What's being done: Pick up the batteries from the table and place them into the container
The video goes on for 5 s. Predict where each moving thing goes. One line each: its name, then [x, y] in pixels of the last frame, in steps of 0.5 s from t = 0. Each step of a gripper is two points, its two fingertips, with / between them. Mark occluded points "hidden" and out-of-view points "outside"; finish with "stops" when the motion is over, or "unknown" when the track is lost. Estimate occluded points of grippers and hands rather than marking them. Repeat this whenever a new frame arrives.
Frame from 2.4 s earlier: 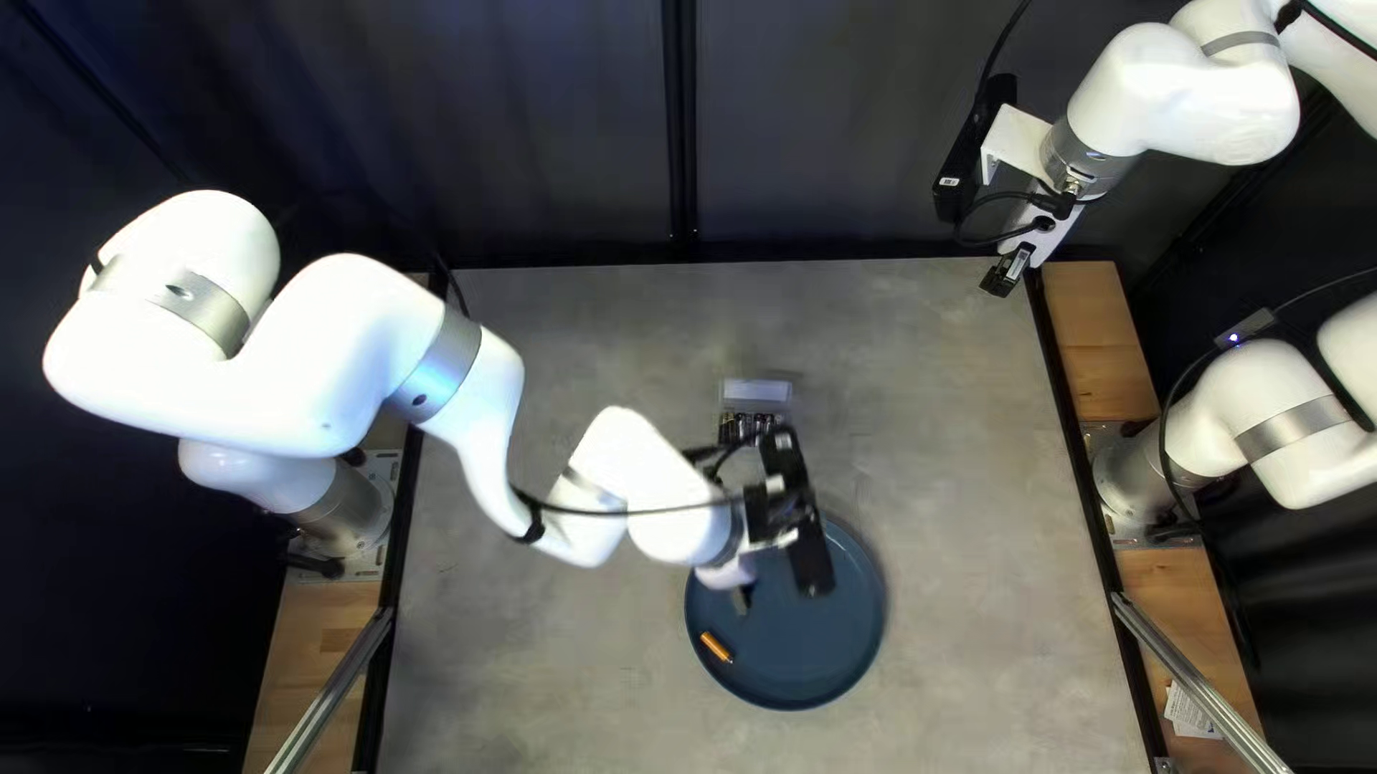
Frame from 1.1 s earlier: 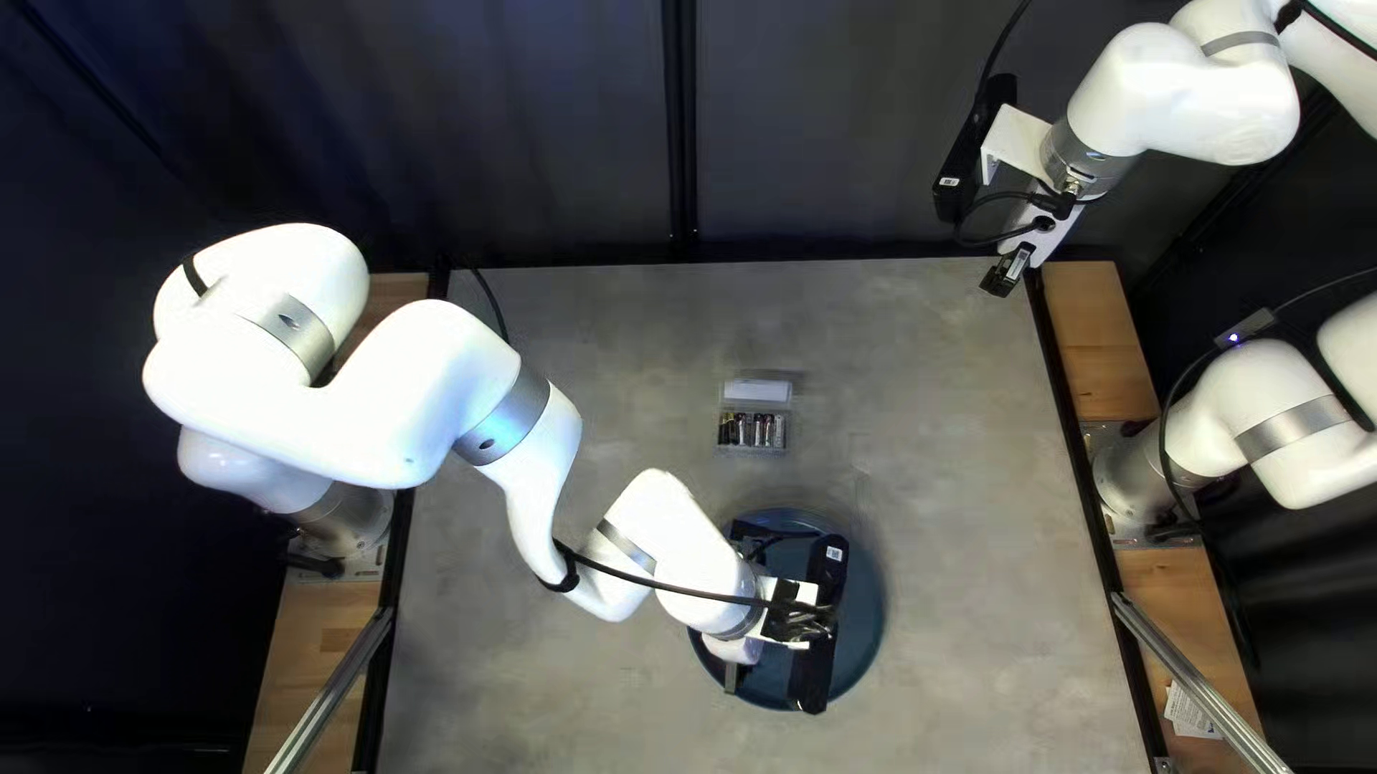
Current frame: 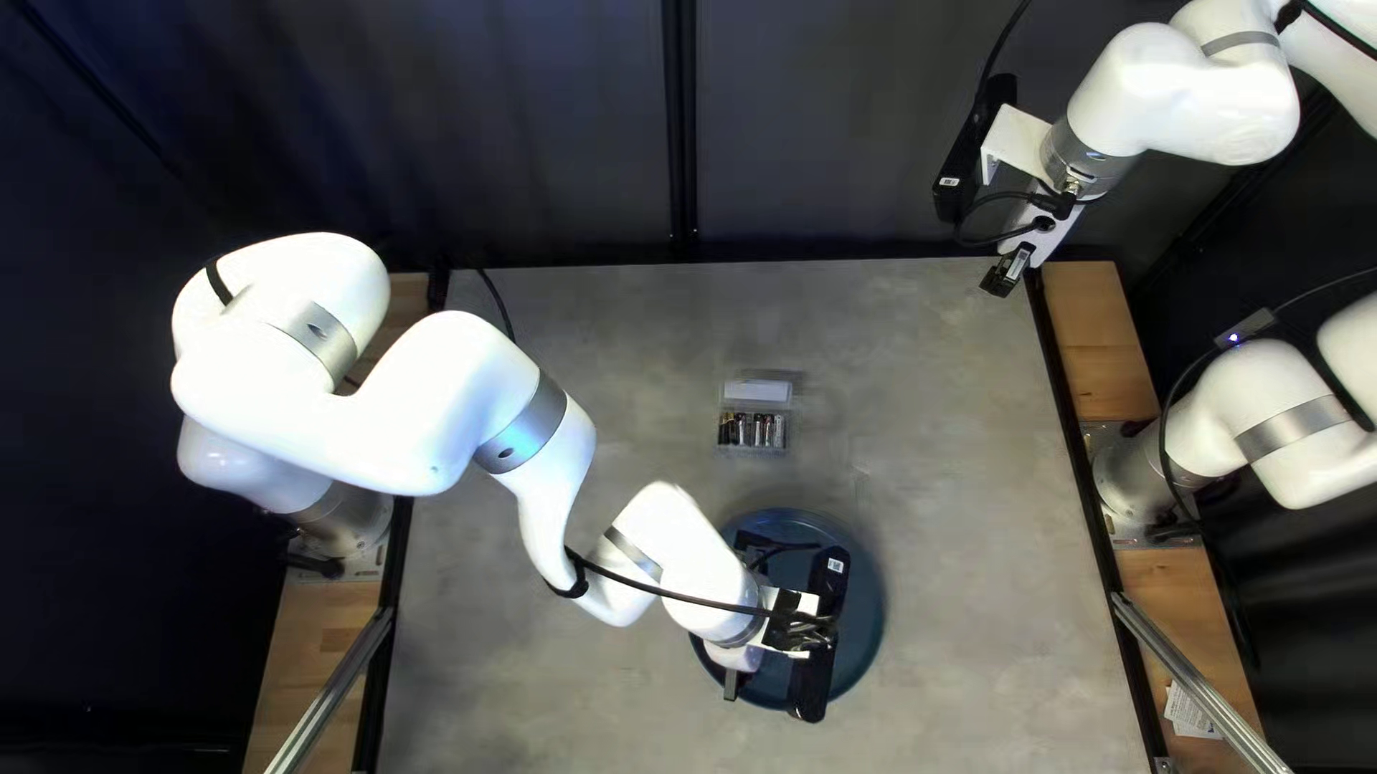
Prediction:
orange battery: hidden hidden [716, 647] hidden hidden hidden [704, 611] [704, 611] hidden hidden hidden
robot's left gripper: [761, 587]/[747, 659] [754, 586]/[741, 658] [731, 534]/[723, 605] [750, 578]/[737, 651] [746, 578]/[733, 650] [733, 553]/[723, 624] [730, 517]/[727, 588] [737, 536]/[741, 608] [716, 537]/[716, 610] [701, 594]/[675, 667] [699, 617]/[661, 686]

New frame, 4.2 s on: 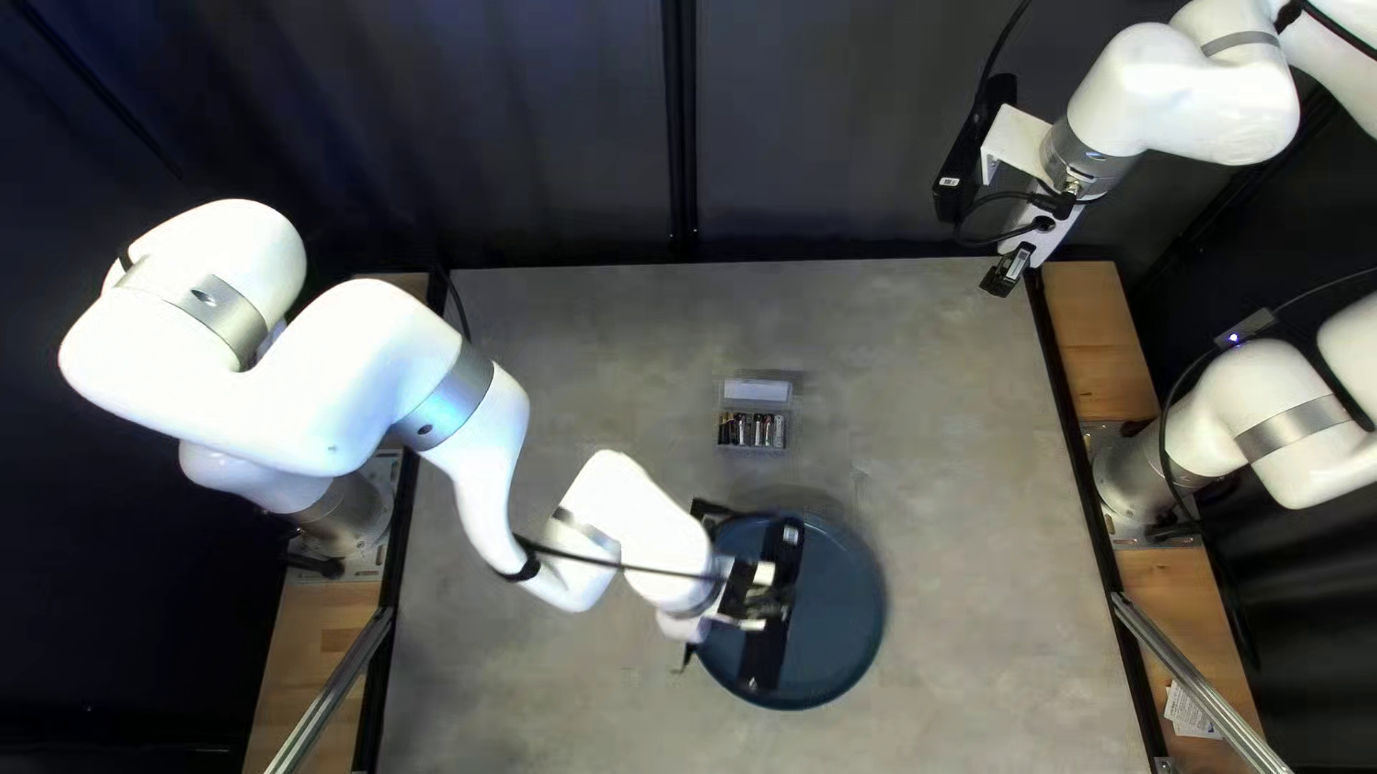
robot's left gripper: [708, 559]/[694, 631] [702, 618]/[667, 688] [699, 617]/[661, 686] [710, 626]/[668, 693] [728, 659]/[667, 709] [733, 648]/[678, 689] [705, 666]/[705, 666] [710, 655]/[710, 655] [732, 637]/[676, 688] [745, 642]/[686, 695] [777, 601]/[707, 634]

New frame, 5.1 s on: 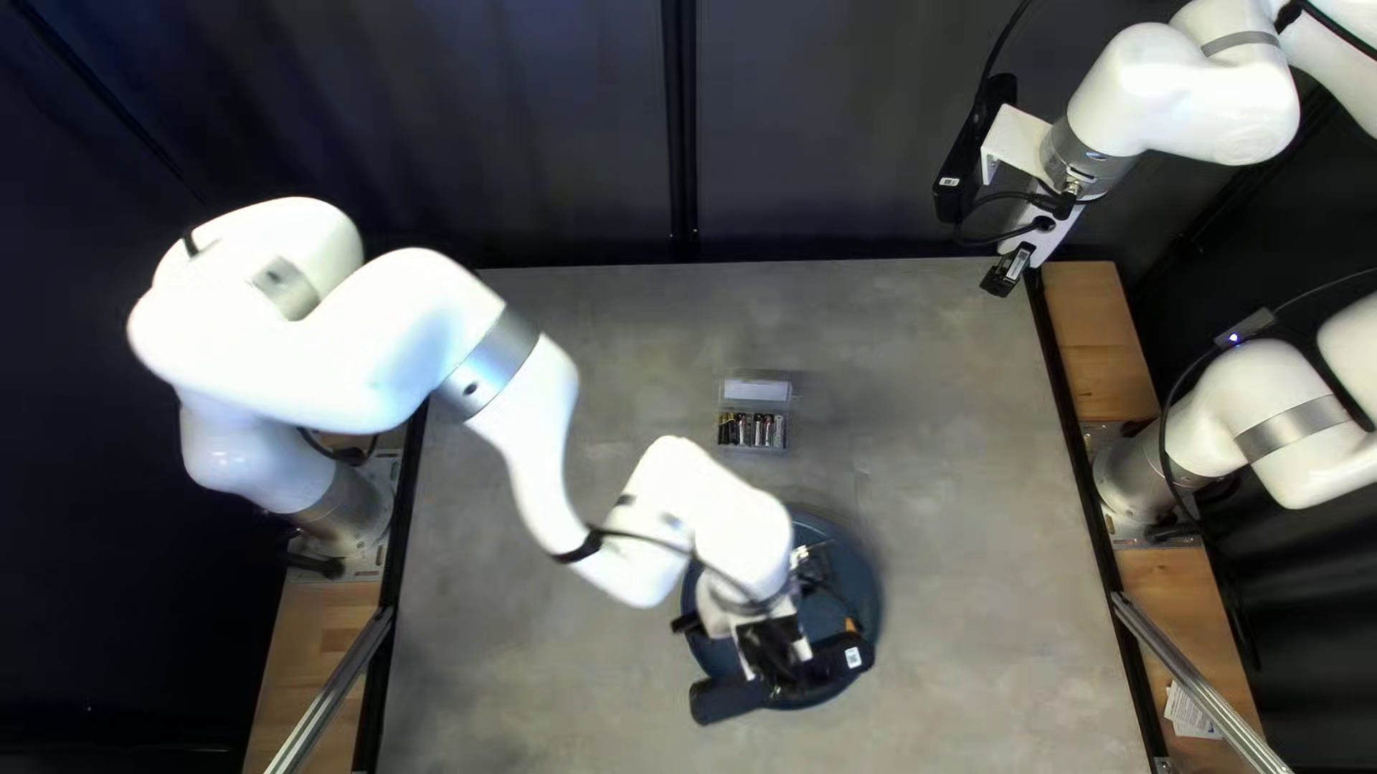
orange battery: [850, 632] [851, 632] [852, 632] hidden hidden hidden hidden [830, 658] hidden hidden hidden
robot's left gripper: [783, 598]/[711, 625] [821, 619]/[747, 621] [842, 614]/[768, 616] [865, 612]/[792, 613] [864, 610]/[793, 610] [859, 607]/[795, 608] [825, 608]/[825, 608] [842, 609]/[804, 613] [822, 579]/[783, 641] [804, 600]/[791, 675] [812, 594]/[798, 668]

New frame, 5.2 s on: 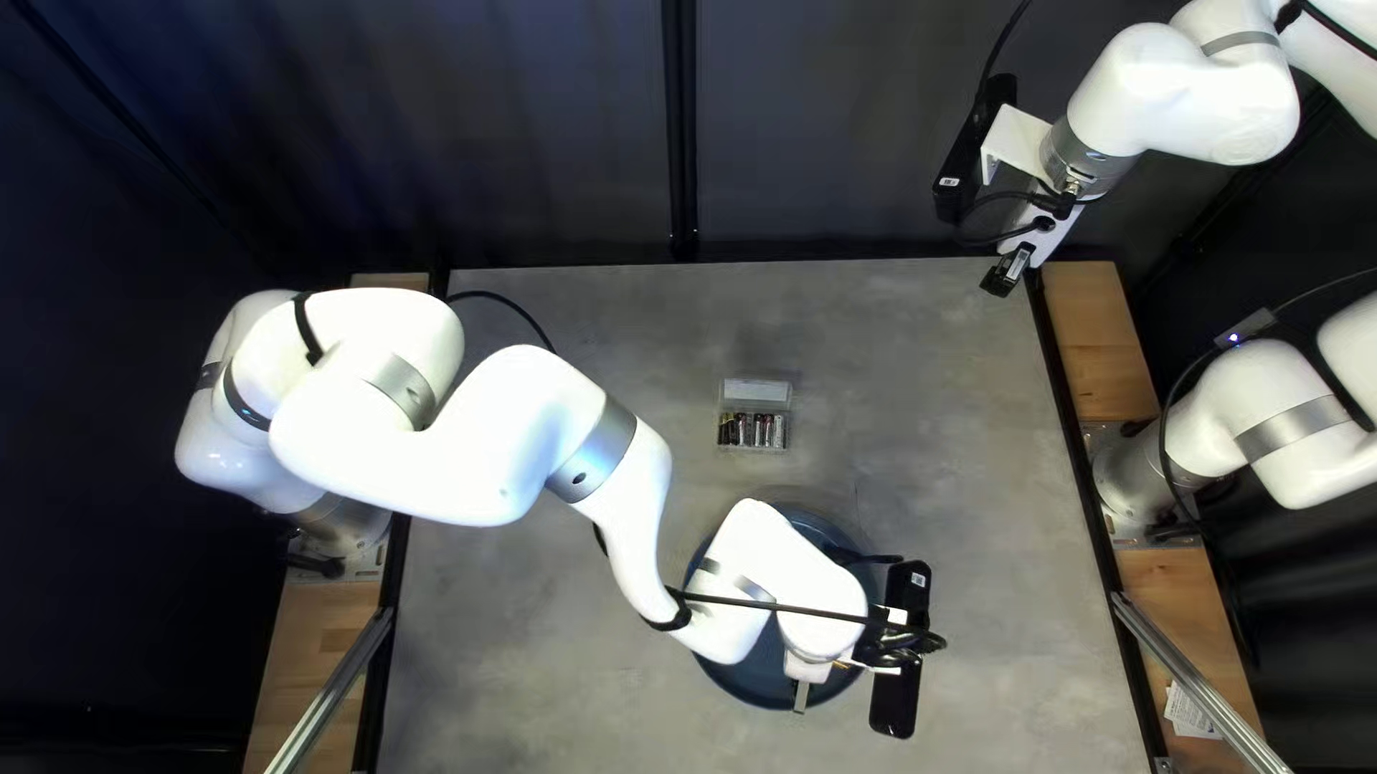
robot's left gripper: [814, 592]/[802, 666] [817, 614]/[811, 648] [816, 637]/[816, 637] [822, 603]/[806, 676] [815, 638]/[815, 638] [814, 637]/[814, 637] [783, 591]/[783, 591] [768, 583]/[768, 583] [758, 536]/[758, 536] [737, 510]/[737, 510] [727, 463]/[727, 463]

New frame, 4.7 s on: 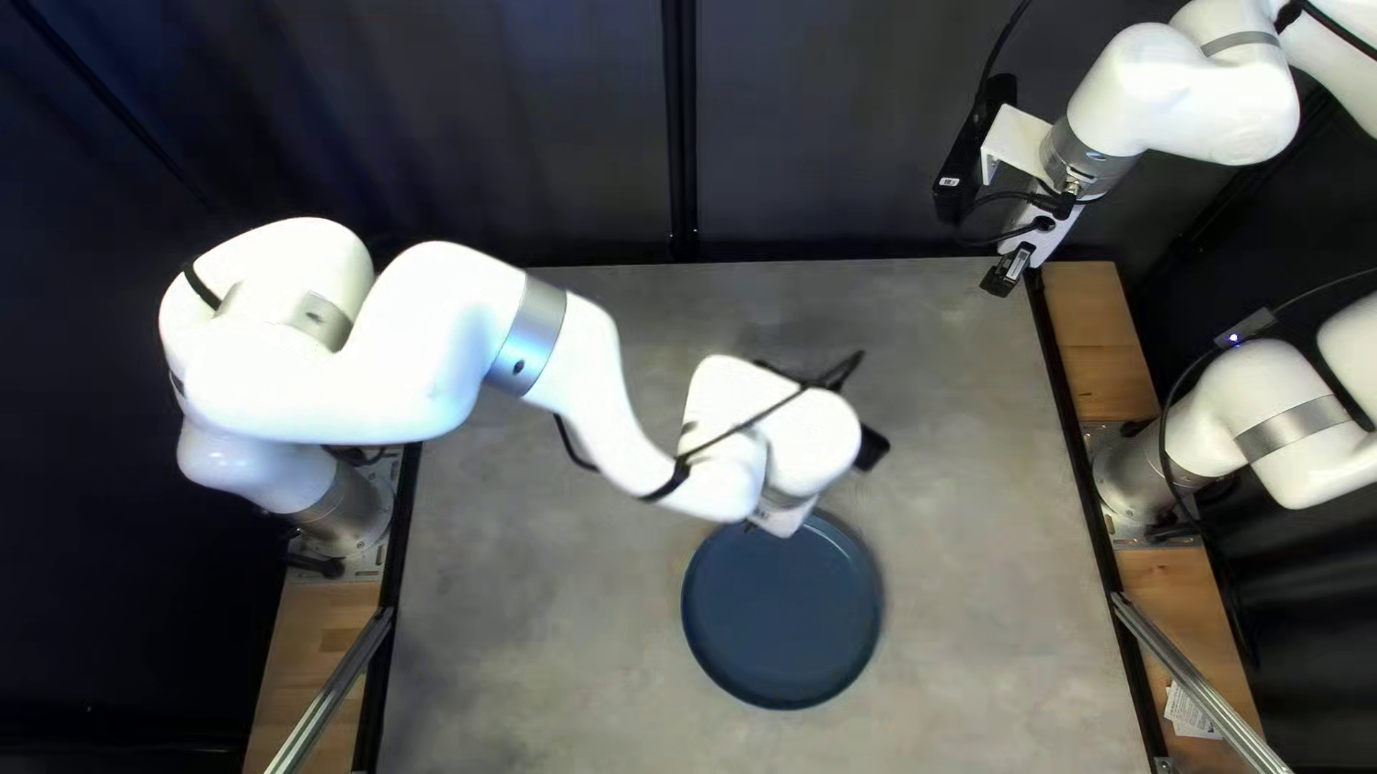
robot's left gripper: [742, 503]/[742, 503] [710, 454]/[710, 454] [709, 450]/[709, 450] [719, 453]/[719, 453] [725, 451]/[725, 451] [723, 439]/[723, 439] [724, 444]/[724, 444] [725, 442]/[725, 442] [724, 435]/[724, 435] [724, 430]/[724, 430] [690, 427]/[755, 426]

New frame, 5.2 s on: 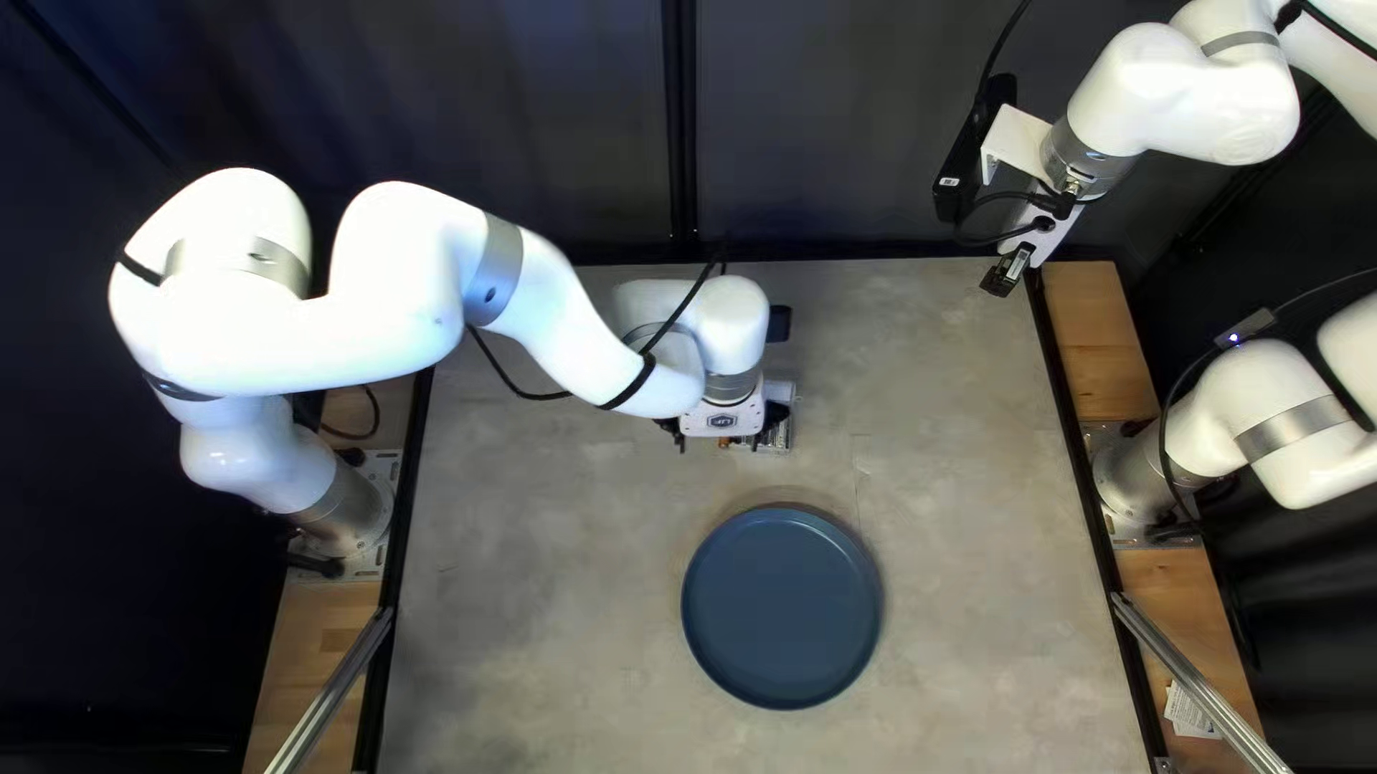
robot's left gripper: [681, 433]/[747, 431] [656, 453]/[723, 454] [652, 455]/[718, 457] [656, 447]/[721, 448] [659, 442]/[723, 442] [652, 438]/[717, 436] [652, 428]/[716, 425] stops

